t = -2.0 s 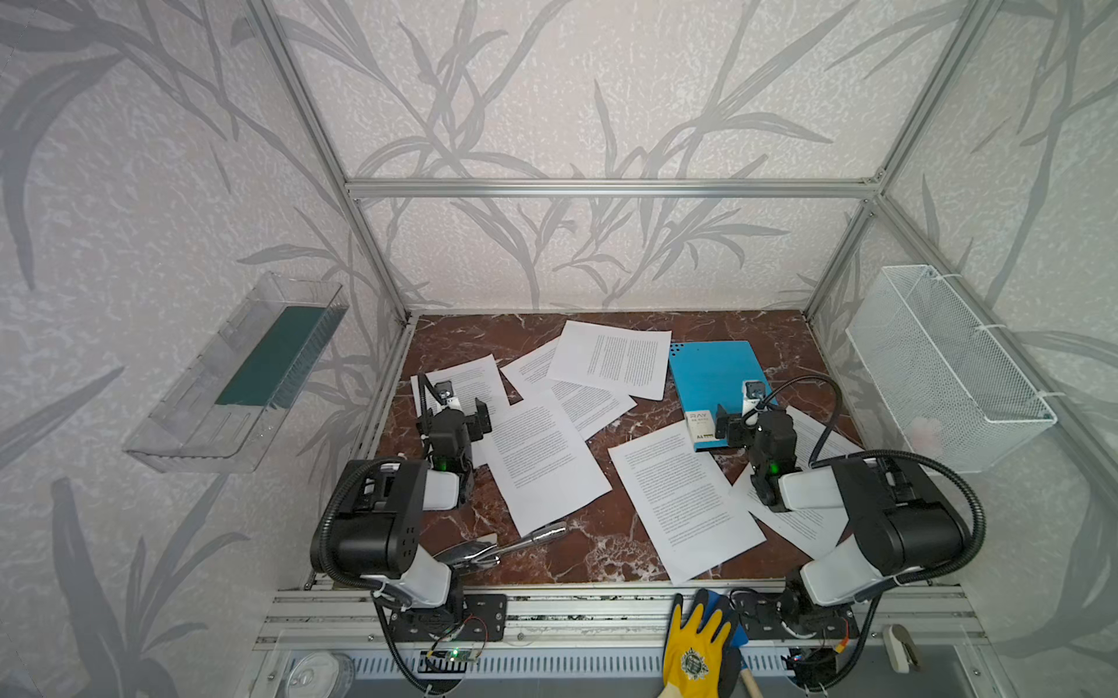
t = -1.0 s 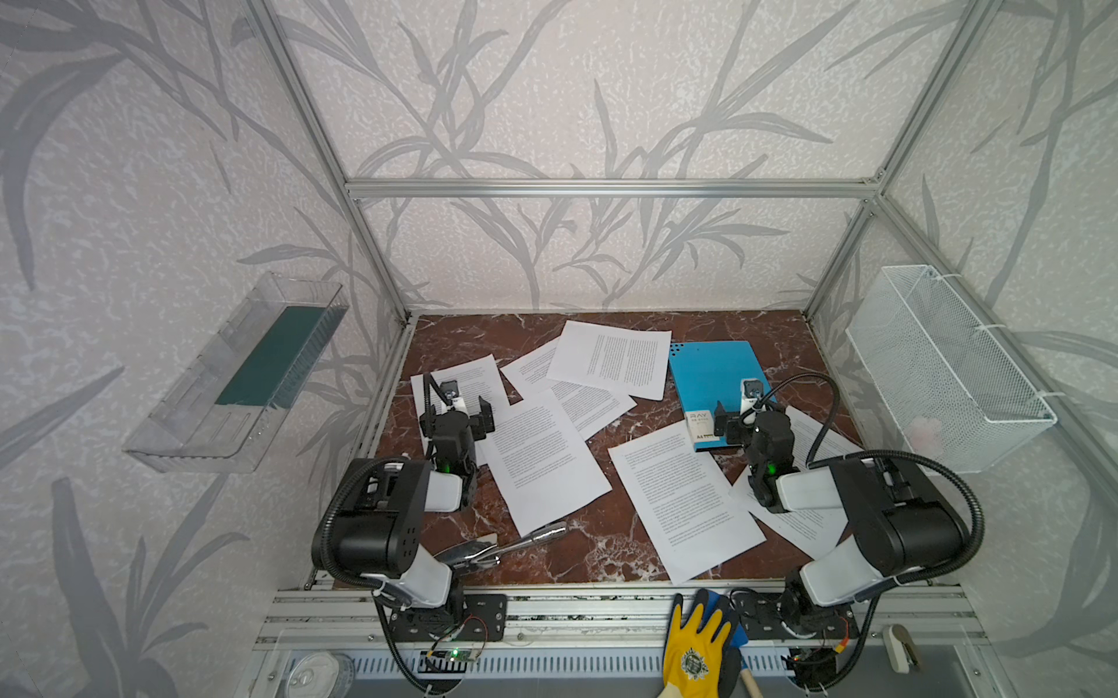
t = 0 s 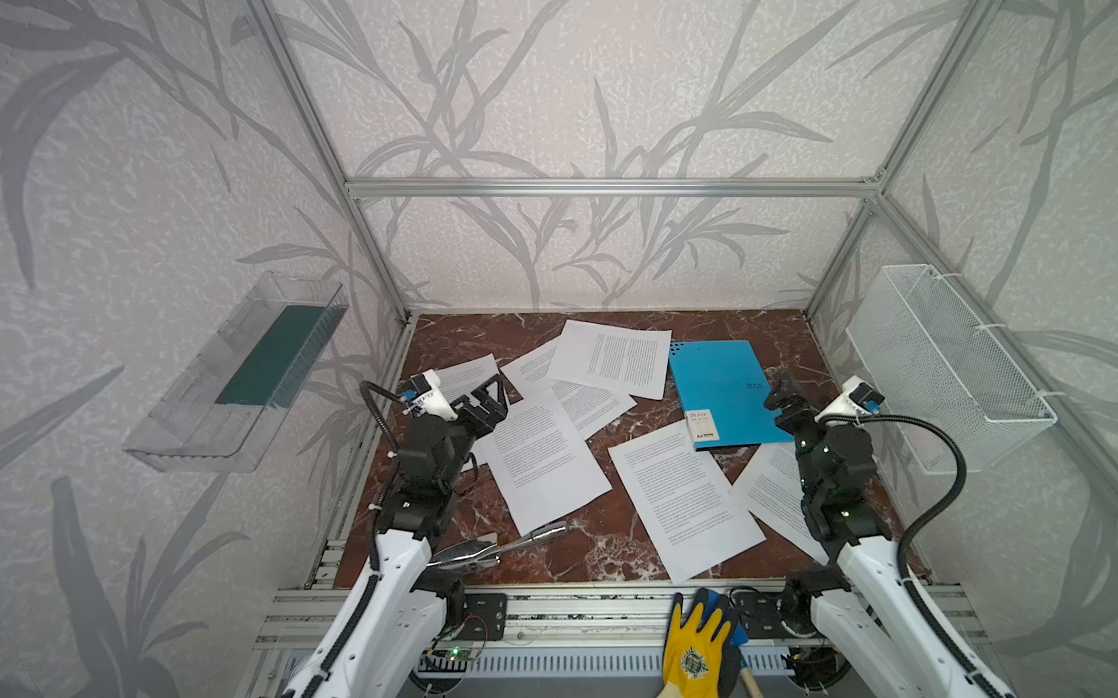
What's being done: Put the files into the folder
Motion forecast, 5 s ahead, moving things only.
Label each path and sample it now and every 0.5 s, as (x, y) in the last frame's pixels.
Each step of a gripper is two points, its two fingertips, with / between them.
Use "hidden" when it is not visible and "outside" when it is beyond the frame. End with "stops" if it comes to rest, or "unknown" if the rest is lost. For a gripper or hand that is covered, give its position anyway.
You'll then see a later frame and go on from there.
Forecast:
blue folder with black interior: (723, 391) (723, 391) (723, 391) (723, 391) (723, 391) (723, 391) (723, 391) (727, 389) (746, 375) (720, 359) (710, 371)
robot's left gripper: (467, 395)/(498, 377) (517, 441)/(541, 422) (516, 446)/(546, 436) (508, 445)/(539, 437) stops
robot's right gripper: (781, 372)/(817, 393) (734, 409)/(755, 436) (728, 426)/(742, 453) (723, 430)/(735, 459) (720, 430)/(728, 452) (718, 428)/(722, 444) (721, 423)/(724, 438) (733, 429)/(734, 433) (752, 402)/(752, 402) (717, 375)/(717, 375) (681, 385)/(681, 385)

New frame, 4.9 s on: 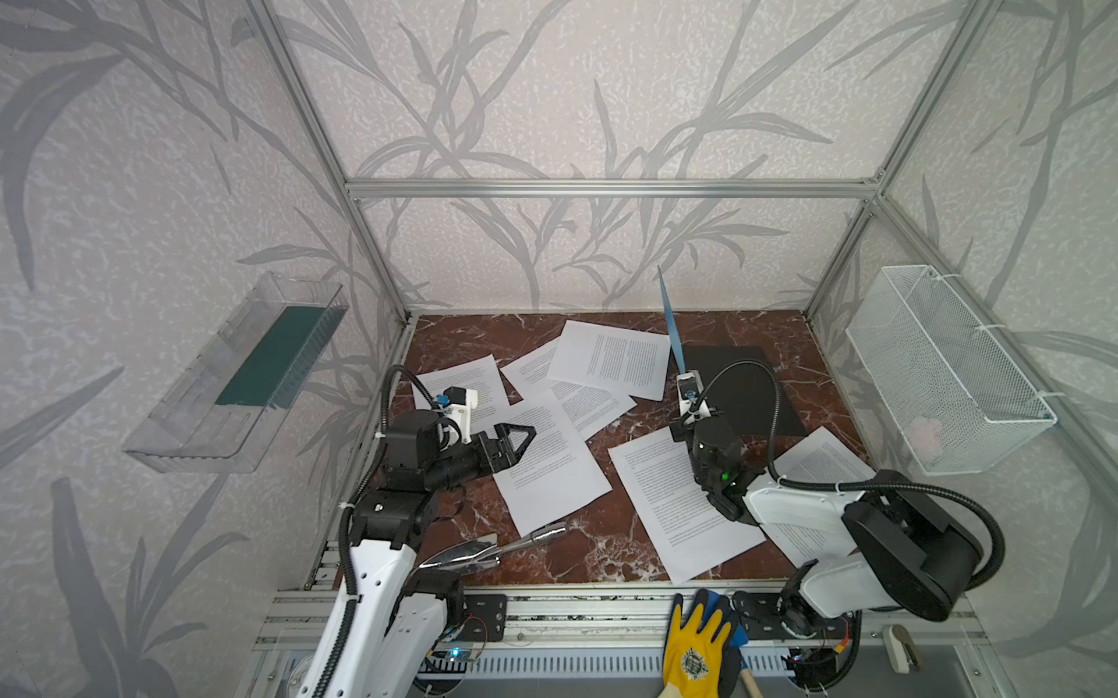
blue folder with black interior: (713, 372) (697, 366) (706, 375) (708, 380) (712, 377) (714, 372) (707, 375) (693, 384) stops
robot's left gripper: (505, 441)/(534, 431) (505, 440)/(534, 430) (506, 441)/(534, 432) (506, 441)/(534, 432) (505, 440)/(534, 432) (505, 440)/(534, 432) (505, 440)/(534, 432) (508, 439)/(535, 429) (592, 422)/(622, 415) (602, 413)/(634, 410) (599, 414)/(627, 407)
robot's right gripper: (688, 389)/(688, 389) (662, 387)/(662, 387) (659, 390)/(668, 387) (651, 393)/(681, 382) (672, 398)/(704, 391) (677, 395)/(706, 388) (668, 403)/(703, 391) (622, 398)/(659, 383) (698, 371)/(729, 383) (700, 394)/(721, 409) (701, 390)/(717, 401)

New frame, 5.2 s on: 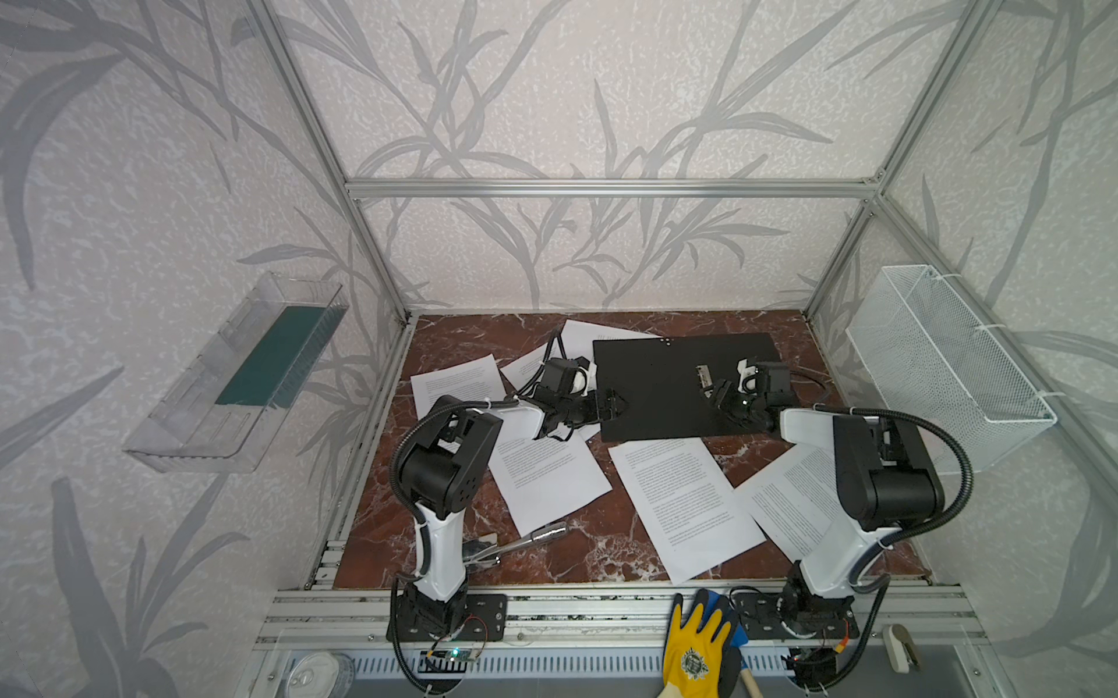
blue folder with black interior: (690, 386) (690, 386) (690, 386) (690, 386) (690, 386) (690, 386) (690, 386) (690, 384) (677, 385) (665, 421) (662, 431)
robot's left gripper: (603, 413)/(630, 406) (619, 419)/(644, 412) (616, 418)/(643, 411) (616, 418)/(643, 411) (616, 418)/(643, 411) (615, 418)/(642, 411) (615, 417)/(642, 410) (607, 421)/(636, 411) (608, 395)/(644, 394) (591, 442)/(627, 440) (587, 461)/(623, 459)
robot's right gripper: (701, 392)/(716, 403) (706, 391)/(716, 401) (707, 387)/(710, 391) (707, 389)/(708, 390) (707, 390)/(708, 391) (708, 389)/(709, 390) (705, 391)/(705, 391) (699, 388)/(699, 388) (690, 379)/(690, 379) (674, 429)/(674, 429) (674, 440)/(674, 440)

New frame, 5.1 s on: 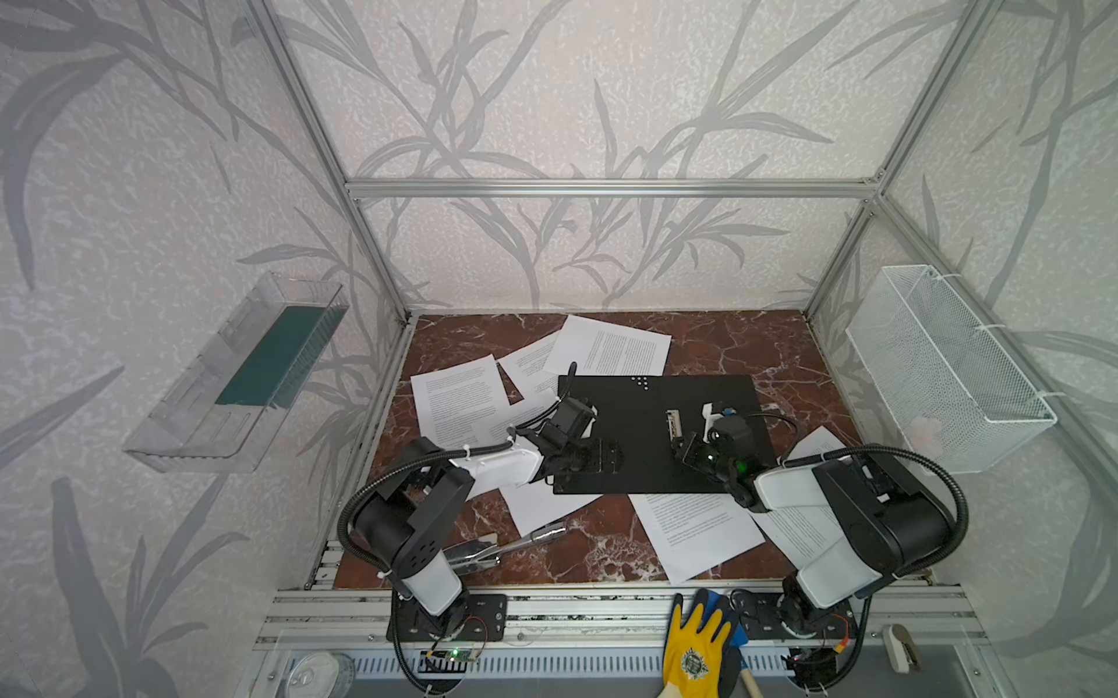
blue folder with black interior: (662, 431) (661, 427) (659, 424) (658, 422) (658, 422) (657, 422) (657, 422) (657, 422) (657, 422) (658, 421) (663, 400)
robot's left gripper: (587, 461)/(623, 459) (586, 459)/(622, 457) (586, 455)/(622, 453) (578, 448)/(613, 446) (571, 440)/(606, 436) (571, 440)/(606, 436) (575, 441)/(608, 437) (581, 443)/(613, 440) (582, 445)/(614, 441) (584, 450)/(614, 446) (568, 444)/(601, 445)
robot's right gripper: (675, 440)/(675, 440) (676, 440)/(677, 440) (678, 435)/(678, 435) (675, 427)/(675, 427) (668, 423)/(670, 423) (665, 407)/(679, 410) (673, 437)/(693, 441) (666, 416)/(682, 418) (669, 405)/(679, 406) (674, 405)/(677, 405) (682, 385)/(685, 386)

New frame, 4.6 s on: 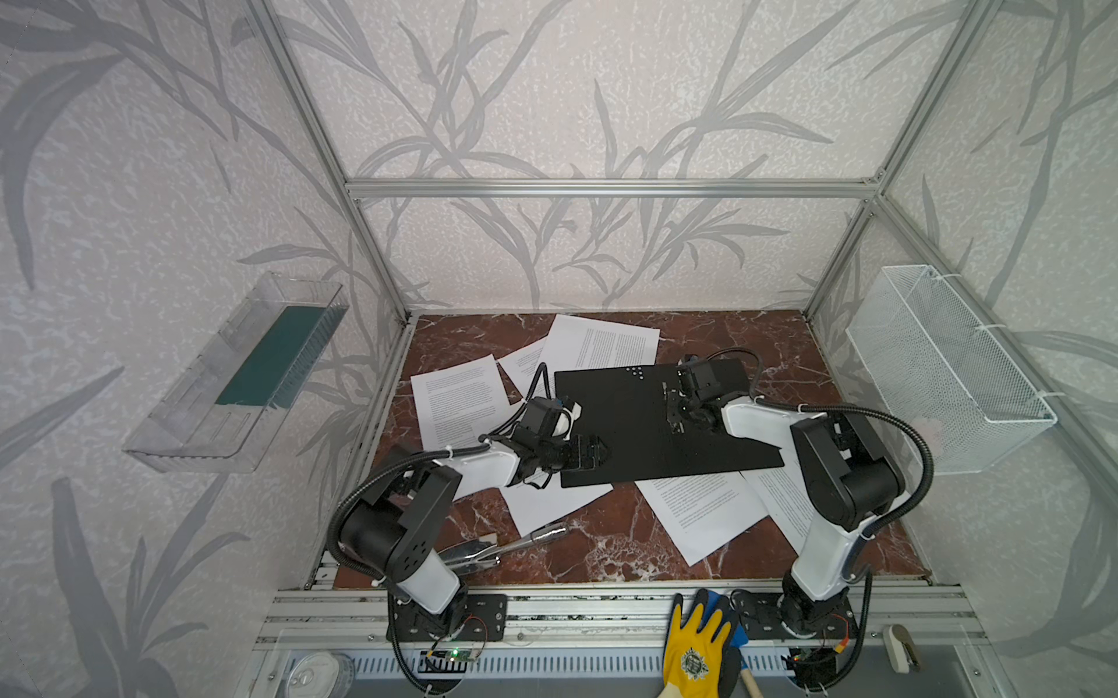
blue folder with black interior: (659, 421) (664, 394) stops
robot's left gripper: (582, 458)/(613, 454) (561, 444)/(596, 445) (539, 443)/(577, 440) (492, 478)/(529, 460) (494, 506)/(524, 483) (499, 496)/(525, 473) (508, 485)/(530, 462) (515, 471)/(534, 450) (517, 475)/(532, 459) (523, 466)/(524, 466) (517, 445)/(517, 445)
robot's right gripper: (675, 404)/(678, 404) (681, 379)/(684, 379) (668, 373)/(685, 376) (634, 409)/(660, 406) (611, 469)/(632, 462) (602, 479)/(625, 472) (597, 482)/(620, 476) (593, 481)/(614, 476) (592, 481)/(614, 476) (589, 480)/(615, 473) (603, 467)/(631, 460)

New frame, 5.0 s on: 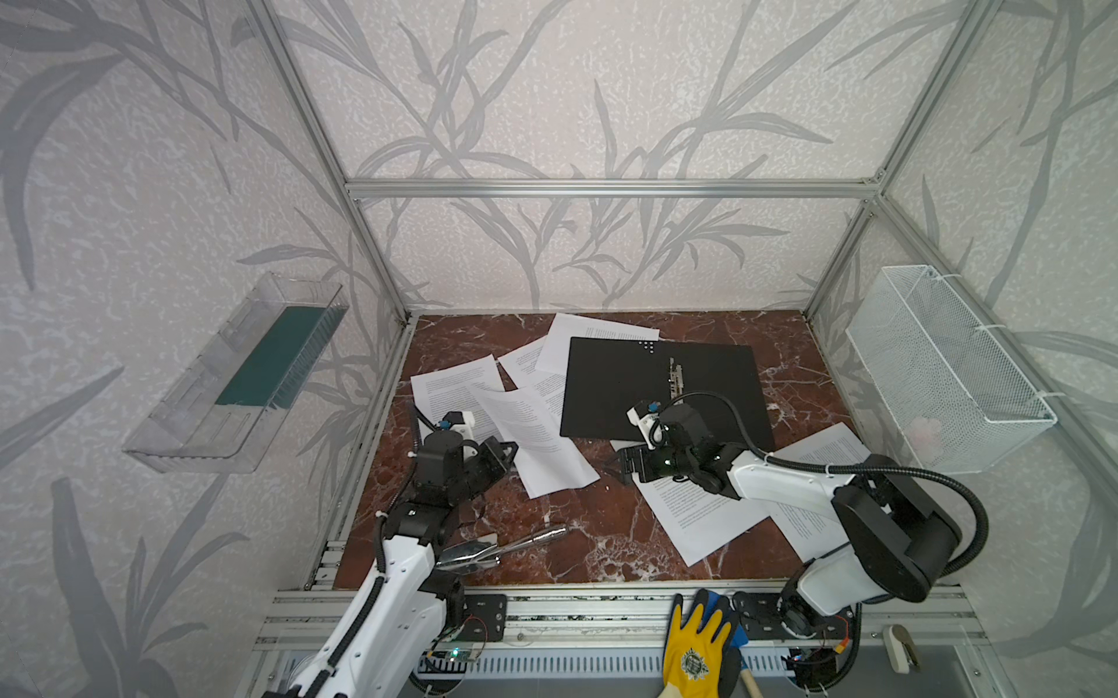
white printed paper sheet: (535, 438) (536, 412) (648, 381) (697, 373) (669, 393) (658, 399) (655, 400) (655, 400) (655, 400) (677, 391) (697, 390)
robot's left gripper: (517, 445)/(517, 445) (548, 403)/(549, 403) (694, 374)/(694, 374) (677, 371)/(677, 371) (635, 390)/(635, 390) (621, 399)/(621, 399) (619, 401)/(619, 401) (618, 402)/(618, 402) (620, 402)/(621, 402) (601, 373)/(628, 370) (577, 372)/(607, 389)
robot's right gripper: (604, 467)/(631, 460) (635, 444)/(667, 443) (695, 424)/(732, 437) (742, 416)/(783, 430) (701, 431)/(738, 439) (683, 399)/(712, 411) (677, 406)/(692, 414) (677, 418)/(686, 424) (687, 423)/(687, 423) (709, 388)/(709, 388) (730, 403)/(731, 403)

